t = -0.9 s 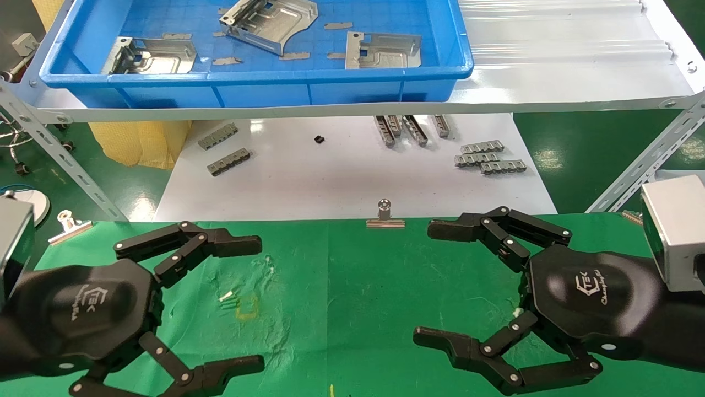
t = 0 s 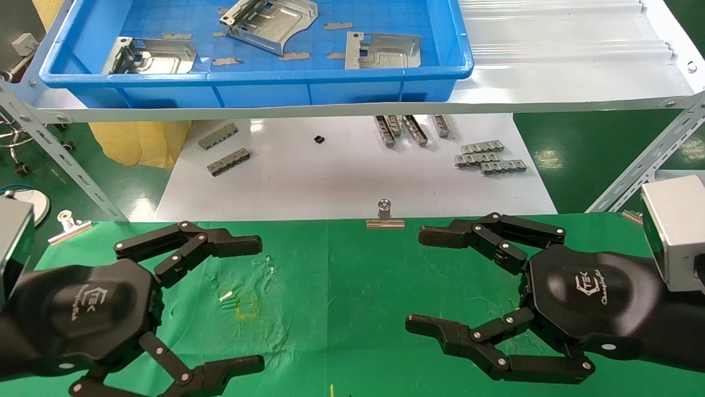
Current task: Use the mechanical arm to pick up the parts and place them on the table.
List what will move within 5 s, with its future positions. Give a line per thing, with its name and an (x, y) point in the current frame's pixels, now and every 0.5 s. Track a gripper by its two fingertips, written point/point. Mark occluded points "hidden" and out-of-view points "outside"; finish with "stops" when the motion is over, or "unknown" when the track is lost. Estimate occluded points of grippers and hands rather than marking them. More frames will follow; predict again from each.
stamped silver metal bracket: (270, 21) (270, 21) (270, 21) (270, 21) (270, 21) (272, 22) (275, 23) (282, 26) (281, 12) (270, 48) (249, 170)
robot's left gripper: (259, 351)/(258, 254) (259, 351)/(258, 254) (259, 339)/(257, 243) (277, 135)/(253, 74) (287, 1)/outside (283, 13)/outside (281, 14)/outside (276, 9)/(260, 2) outside outside (274, 139)/(273, 129)
robot's right gripper: (451, 313)/(454, 244) (442, 295)/(445, 256) (440, 279)/(440, 269) (440, 276)/(440, 272) (440, 276)/(440, 272) (440, 276)/(440, 272) (440, 276)/(440, 272) (440, 276)/(440, 272) (440, 276)/(440, 272) (440, 283)/(441, 266) (445, 302)/(448, 251)

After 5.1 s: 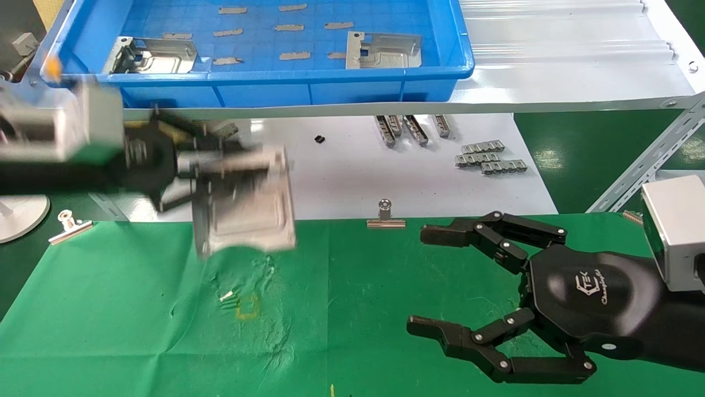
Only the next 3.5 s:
stamped silver metal bracket: (243, 202) (248, 297) stops
robot's left gripper: (270, 185)/(269, 176) (277, 275)/(278, 267) (271, 273)/(273, 265) (286, 256)/(284, 236) (286, 257)/(280, 217) (282, 258)/(272, 207) (276, 259)/(264, 202) (268, 277)/(257, 210)
robot's right gripper: (447, 307)/(451, 248) (455, 320)/(458, 240) stops

